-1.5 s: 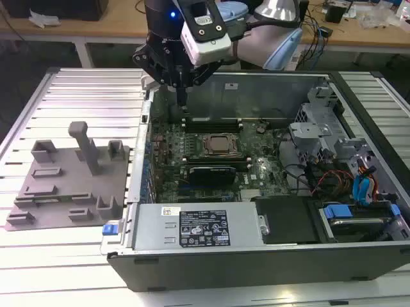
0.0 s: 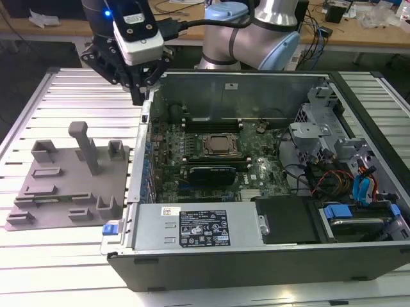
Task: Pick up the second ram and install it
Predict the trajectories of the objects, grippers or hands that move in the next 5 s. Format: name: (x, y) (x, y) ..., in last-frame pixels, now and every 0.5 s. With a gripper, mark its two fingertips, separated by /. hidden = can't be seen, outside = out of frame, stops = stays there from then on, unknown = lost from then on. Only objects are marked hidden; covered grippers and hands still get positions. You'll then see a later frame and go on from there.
black two-finger gripper: (136, 106)/(140, 105) (122, 106)/(126, 105) (107, 106)/(112, 104) (92, 106)/(97, 104) (76, 107)/(82, 104) (60, 107)/(65, 105) (43, 108)/(49, 105) (27, 109)/(32, 106) (17, 113)/(22, 109) (11, 118)/(17, 115) (6, 123)/(11, 120)

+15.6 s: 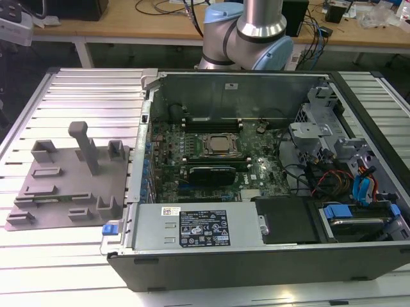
black two-finger gripper: (1, 129)/(5, 125) (0, 129)/(4, 125) (0, 129)/(4, 125) (0, 129)/(4, 124) (0, 129)/(2, 118) (1, 134)/(6, 121) (2, 140)/(11, 126) (5, 143)/(14, 130) (8, 147)/(16, 133) (11, 150)/(19, 137) (14, 154)/(22, 140)

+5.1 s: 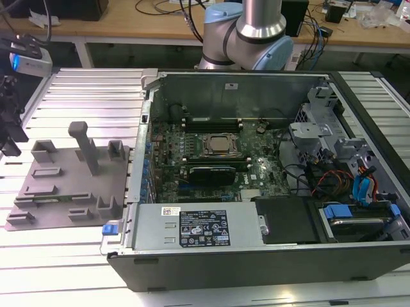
black two-finger gripper: (14, 155)/(22, 141) (15, 157)/(24, 143) (17, 159)/(25, 145) (18, 161)/(26, 146) (20, 163)/(28, 149) (21, 164)/(29, 150) (23, 166)/(31, 152) (25, 168)/(33, 154) (28, 171)/(35, 158) (29, 174)/(37, 161) (31, 177)/(39, 163)

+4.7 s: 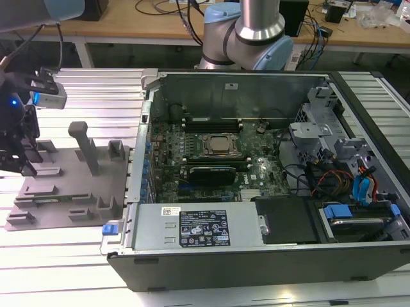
black two-finger gripper: (30, 175)/(38, 162) (32, 178)/(39, 164) (36, 183)/(43, 170) (43, 192)/(49, 180) (48, 198)/(54, 187) (51, 202)/(57, 190) (54, 205)/(59, 194) (55, 202)/(57, 197) stops

